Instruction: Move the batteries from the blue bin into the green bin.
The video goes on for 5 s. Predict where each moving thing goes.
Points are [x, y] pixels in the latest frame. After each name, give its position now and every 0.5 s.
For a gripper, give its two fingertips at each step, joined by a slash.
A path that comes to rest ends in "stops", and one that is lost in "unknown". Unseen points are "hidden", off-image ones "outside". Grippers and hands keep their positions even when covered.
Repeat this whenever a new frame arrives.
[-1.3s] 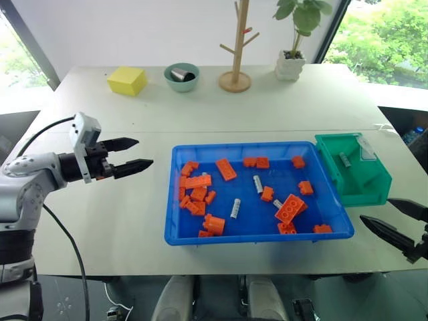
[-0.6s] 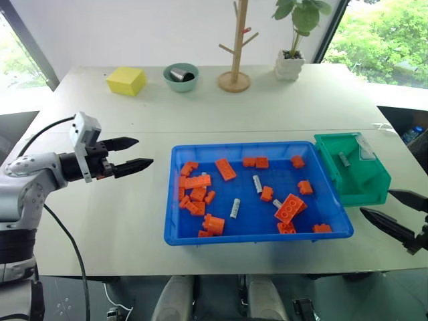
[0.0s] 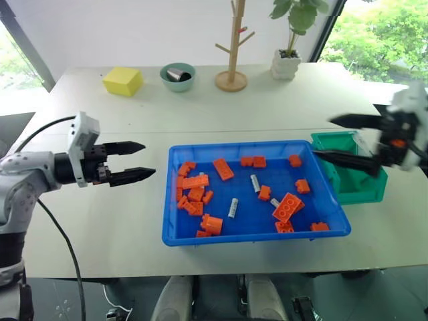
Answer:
long orange brick: [195, 182] [194, 182] [193, 182] [192, 182] [207, 169] [224, 164] [236, 174] [238, 175] [237, 176] hidden hidden
flat orange brick: [223, 169] [222, 169] [221, 169] [220, 169] [220, 169] [219, 169] [218, 168] [215, 168] [207, 169] [208, 168] [209, 166]
left gripper: [146, 147]/[156, 171] [146, 153]/[155, 180] [147, 158]/[154, 189] [146, 160]/[152, 193] [148, 157]/[154, 189] [151, 154]/[157, 185] [153, 153]/[159, 184] [152, 154]/[157, 185] [151, 154]/[156, 185] [150, 152]/[156, 183] [149, 149]/[155, 180]
right gripper: [328, 120]/[311, 152] [281, 138]/[269, 165] [235, 156]/[226, 179] [198, 171]/[193, 189] [213, 161]/[209, 176] [226, 154]/[221, 170] [220, 156]/[212, 175] [199, 162]/[192, 181] [190, 163]/[187, 181] [186, 167]/[179, 185] [191, 171]/[181, 186]

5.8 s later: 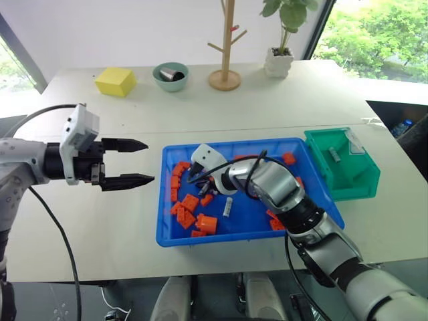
gray battery: [207, 190] [240, 163] [308, 137] [343, 157] hidden hidden hidden hidden hidden [345, 162] hidden
gray battery: [227, 207] [231, 207] [232, 207] [231, 207] [233, 207] [232, 207] [231, 207] [227, 199] [223, 185] [330, 130] [343, 179]
left gripper: [148, 146]/[155, 178] [157, 146]/[163, 177] [171, 145]/[177, 176] [181, 143]/[186, 175] [184, 146]/[188, 178] [179, 149]/[184, 182] [173, 152]/[179, 186] [177, 148]/[183, 182] [183, 142]/[188, 176] [192, 141]/[195, 175] [195, 139]/[199, 171]
right gripper: [199, 184]/[199, 195] [230, 155]/[227, 163] [297, 125]/[294, 131] [323, 135]/[316, 145] [283, 134]/[271, 153] [252, 165]/[255, 184] [222, 196]/[240, 214] [221, 195]/[233, 208] [219, 181]/[223, 188] [328, 128]/[326, 134] [346, 146]/[326, 157]

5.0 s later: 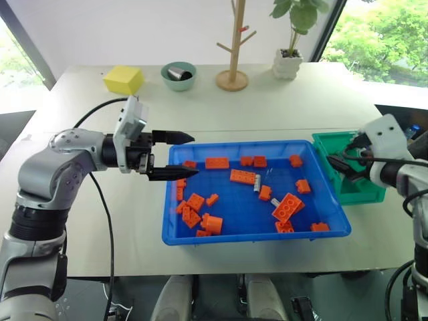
large orange brick: [286, 208] [286, 208] [286, 208] [286, 208] [286, 207] [286, 207] [285, 207] [285, 207] [285, 207] [281, 203] [265, 172]
gray battery: [343, 179] hidden hidden hidden hidden [352, 186] [351, 185] [351, 185] [351, 185] hidden hidden
gray battery: [257, 183] [257, 183] [257, 183] [277, 173] [310, 156] [343, 138] [341, 189] [340, 189] hidden hidden [340, 187]
left gripper: [195, 139]/[199, 171] [195, 140]/[199, 172] [194, 141]/[199, 174] [194, 140]/[199, 172] [195, 139]/[200, 171] [195, 138]/[200, 170] [199, 136]/[203, 168] [199, 134]/[204, 167] [196, 137]/[202, 170] [195, 134]/[201, 168] [196, 130]/[202, 165]
right gripper: [346, 146]/[326, 157] [315, 154]/[295, 165] [275, 171]/[256, 183] [281, 167]/[267, 180] [311, 151]/[302, 160] [342, 136]/[338, 140] [354, 143]/[334, 154] [292, 160]/[294, 189] [269, 191]/[288, 222] [266, 190]/[282, 215] [261, 167]/[263, 180]

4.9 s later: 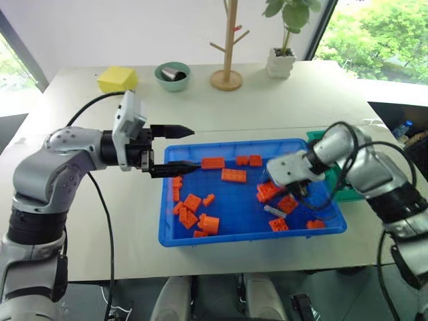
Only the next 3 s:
large orange brick: [271, 189] [265, 173] [265, 175] [265, 175] [265, 175] [270, 177] [269, 176]
gray battery: [275, 212] [276, 212] [277, 213] [276, 211] [274, 205] [354, 148] [343, 173]
left gripper: [195, 132]/[201, 166] [195, 132]/[201, 166] [195, 134]/[201, 168] [202, 139]/[204, 174] [203, 144]/[203, 181] stops
right gripper: [263, 184]/[269, 200] [266, 176]/[261, 191] [273, 187]/[259, 204] [276, 202]/[267, 219] [275, 201]/[270, 209] [354, 146]/[348, 151] [369, 150]/[350, 158]

